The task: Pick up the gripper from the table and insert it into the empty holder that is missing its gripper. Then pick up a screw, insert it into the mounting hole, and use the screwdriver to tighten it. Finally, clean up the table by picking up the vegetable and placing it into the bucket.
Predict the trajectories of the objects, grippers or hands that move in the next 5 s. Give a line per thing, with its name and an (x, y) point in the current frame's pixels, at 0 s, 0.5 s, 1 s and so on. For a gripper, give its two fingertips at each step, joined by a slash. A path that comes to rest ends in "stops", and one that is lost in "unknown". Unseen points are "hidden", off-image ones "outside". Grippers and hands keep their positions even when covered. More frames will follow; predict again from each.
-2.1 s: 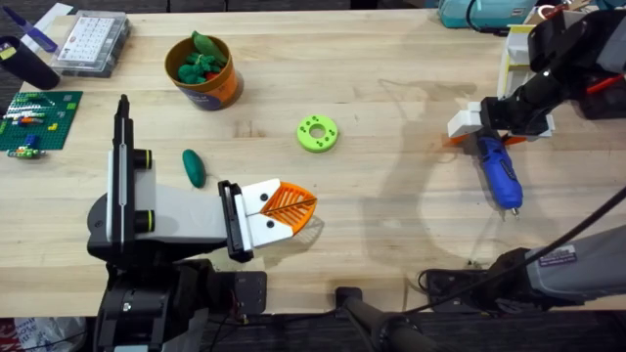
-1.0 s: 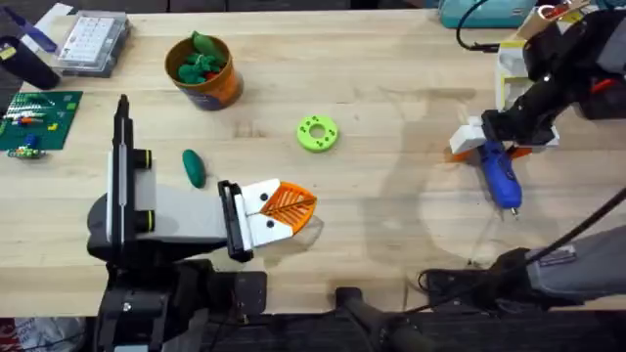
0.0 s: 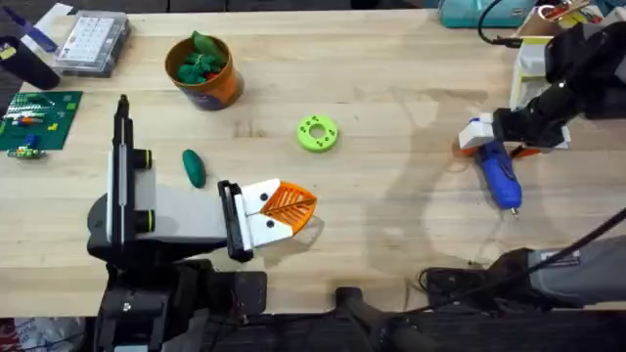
blue electric screwdriver: (495, 165) (497, 163) (496, 164) (510, 139) (544, 105) (557, 67) (526, 27) (476, 11) (483, 23) (423, 37) (291, 45)
robot's right gripper: (467, 151)/(510, 154) (484, 152)/(494, 152) (488, 153)/(488, 153) (496, 133)/(496, 133) (535, 92)/(535, 92) (544, 42)/(544, 42) outside outside outside outside (243, 3)/(243, 3)

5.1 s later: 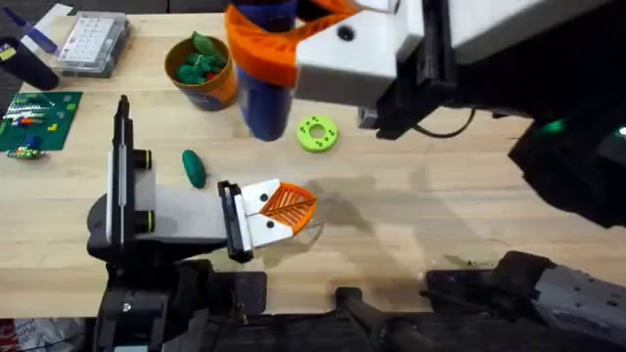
blue electric screwdriver: (264, 47) (238, 27) (190, 66) (196, 77) (192, 93) (198, 110) (204, 114) (203, 113) (207, 118) (213, 114) (211, 111)
robot's right gripper: (223, 2)/(223, 2) outside (138, 51)/(138, 51) (152, 78)/(152, 78) (150, 99)/(150, 99) (165, 129)/(165, 129) (178, 129)/(178, 129) (174, 127)/(174, 127) (180, 133)/(180, 133) (189, 126)/(189, 126) (182, 119)/(182, 119)

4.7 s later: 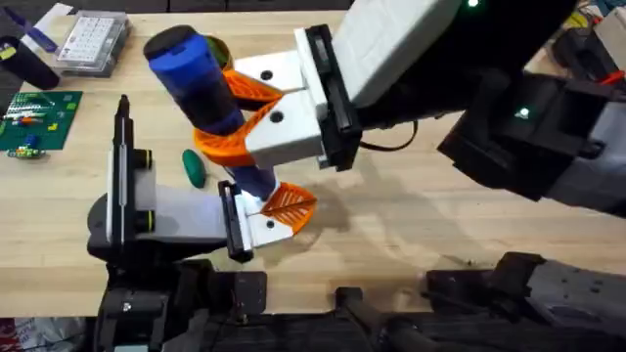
robot's right gripper: (189, 126)/(189, 126) (184, 122)/(184, 122) (180, 131)/(180, 131) (182, 123)/(182, 123) (184, 125)/(184, 125) (181, 121)/(181, 121) (190, 113)/(190, 113) (191, 114)/(191, 114) (189, 111)/(189, 111) (188, 117)/(188, 117) (190, 120)/(190, 120)

